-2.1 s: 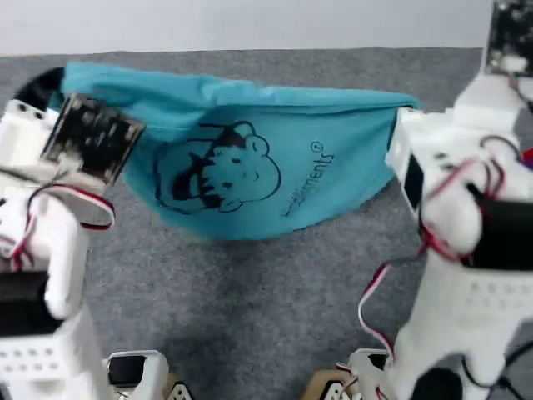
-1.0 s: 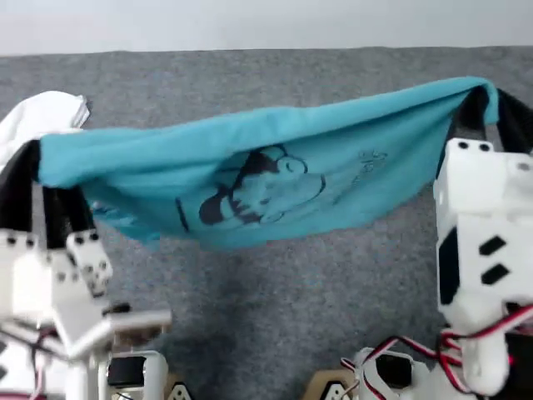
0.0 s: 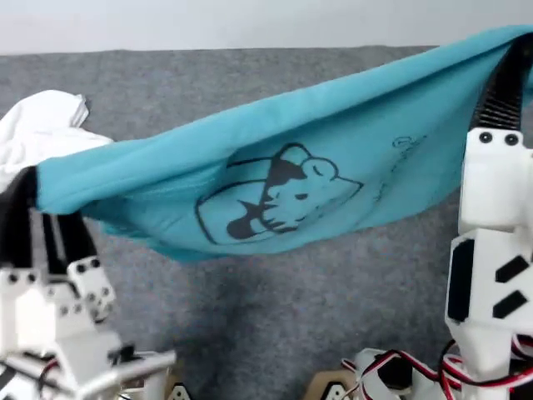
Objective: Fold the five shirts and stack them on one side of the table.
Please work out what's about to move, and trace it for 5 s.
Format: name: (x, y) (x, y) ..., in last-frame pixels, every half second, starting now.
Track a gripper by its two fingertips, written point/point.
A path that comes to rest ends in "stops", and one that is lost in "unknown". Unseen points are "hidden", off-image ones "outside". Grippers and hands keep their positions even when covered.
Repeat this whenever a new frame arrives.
teal printed T-shirt: (287, 162) (254, 242) (271, 233) (275, 229) (273, 228) (272, 229) (268, 224) (265, 219) (265, 209) (265, 206) (265, 212)
left gripper: (32, 168)/(44, 173) (0, 238)/(7, 242) (107, 166)/(116, 171) (150, 178)/(156, 185) (148, 178)/(154, 185) (148, 178)/(153, 184) (171, 154)/(177, 159) (175, 134)/(182, 137) (170, 117)/(177, 121) (172, 115)/(178, 118) (171, 124)/(178, 128)
right gripper: (525, 36)/(531, 39) (518, 93)/(531, 97) (430, 105)/(442, 106) (399, 105)/(408, 107) (396, 102)/(405, 104) (387, 105)/(396, 106) (385, 109)/(393, 110) (382, 108)/(390, 109) (380, 89)/(388, 90) (382, 90)/(391, 91) (380, 112)/(388, 112)

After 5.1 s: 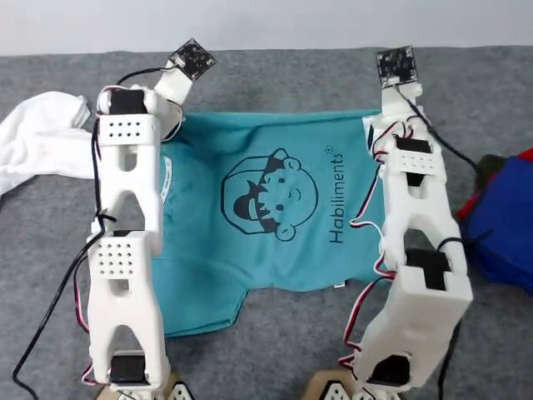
teal printed T-shirt: (265, 213) (263, 221) (257, 217) (256, 228) (255, 239) stops
left gripper: (171, 127)/(177, 130) (164, 143)/(170, 148) (153, 122)/(160, 126) (160, 157)/(166, 162) (166, 191)/(171, 198) (169, 182)/(180, 193) (169, 163)/(187, 177) (163, 150)/(182, 164) (172, 167)/(188, 187) (195, 183)/(208, 208) (198, 180)/(208, 199)
right gripper: (379, 118)/(387, 118) (376, 140)/(384, 140) (379, 143)/(387, 143) (376, 162)/(384, 162) (373, 180)/(381, 180) (369, 180)/(378, 180) (366, 177)/(375, 177) (367, 178)/(375, 178) (368, 182)/(377, 182) stops

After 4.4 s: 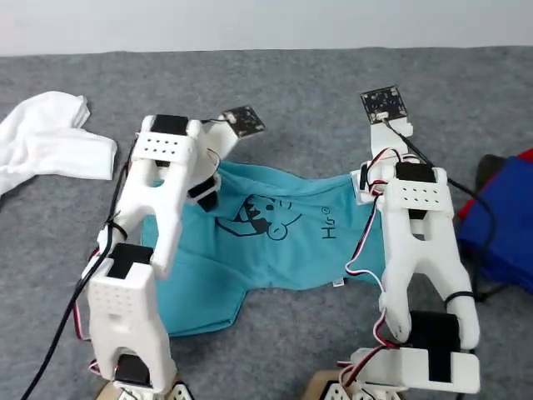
left gripper: (195, 183)/(208, 210) (198, 181)/(208, 201) (200, 179)/(208, 192) (201, 180)/(206, 188) (195, 199)/(200, 207) (188, 218)/(193, 226) (187, 232)/(192, 242) (205, 218)/(213, 240) (215, 198)/(231, 220) (208, 212)/(226, 237) (196, 240)/(210, 266)
right gripper: (370, 184)/(378, 184) (370, 184)/(378, 184) (370, 184)/(378, 184) (371, 185)/(379, 185) (375, 187)/(383, 187) (379, 190)/(387, 190) (381, 193)/(390, 193) (377, 198)/(385, 198) stops

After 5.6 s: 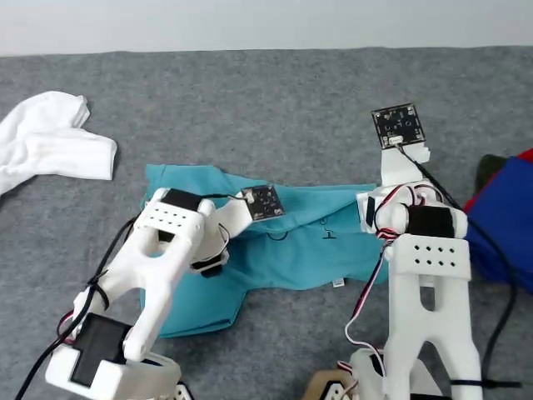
teal printed T-shirt: (252, 242) (252, 242) (252, 242) (254, 239) (247, 220) (294, 244) (354, 279) (341, 278) (346, 275) stops
left gripper: (202, 252)/(210, 275) (197, 241)/(203, 257) (191, 230)/(196, 239) (159, 199)/(166, 205) (64, 110)/(73, 117) (42, 119)/(52, 123) (43, 156)/(52, 155) (121, 215)/(129, 218) (159, 240)/(168, 244) (165, 242)/(174, 246) (192, 250)/(202, 255)
right gripper: (376, 198)/(384, 198) (376, 198)/(384, 198) (376, 197)/(385, 197) (384, 187)/(393, 187) (422, 170)/(433, 170) (442, 179)/(455, 179) (457, 193)/(471, 194) (434, 193)/(445, 191) (466, 198)/(477, 199) (478, 208)/(520, 224) (472, 219)/(531, 241)

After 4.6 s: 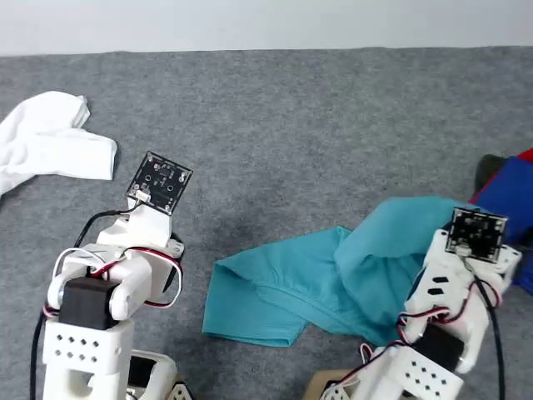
teal printed T-shirt: (350, 273) (350, 273) (350, 273) (350, 273) (350, 273) (346, 272) (288, 243) (269, 234) stops
left gripper: (166, 242)/(174, 246) (198, 252)/(209, 258) (235, 280)/(236, 307) (253, 273)/(255, 303) (261, 277)/(261, 302) (242, 254)/(245, 261) (172, 202)/(177, 209) (142, 177)/(154, 190) (170, 209)/(183, 230) (210, 254)/(221, 282) (225, 255)/(233, 275)
right gripper: (476, 210)/(530, 231) (471, 222)/(531, 243) (456, 254)/(525, 288) (521, 293)/(531, 315) (510, 296)/(528, 313) stops

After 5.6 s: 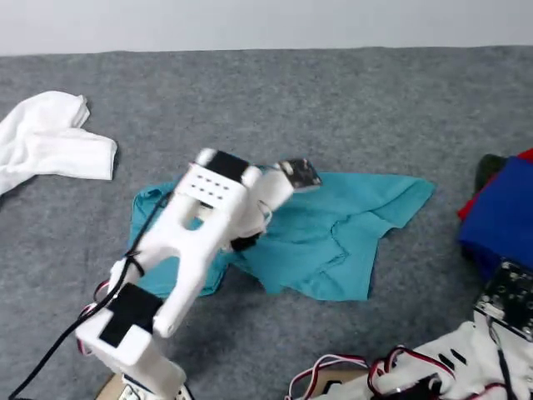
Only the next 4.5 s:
left gripper: (235, 242)/(238, 250) (202, 214)/(212, 228) (169, 185)/(185, 206) (162, 212)/(176, 236) (172, 233)/(189, 253) (176, 237)/(193, 259) (179, 242)/(197, 264) (184, 240)/(195, 253) (184, 233)/(192, 243) (183, 231)/(196, 246)

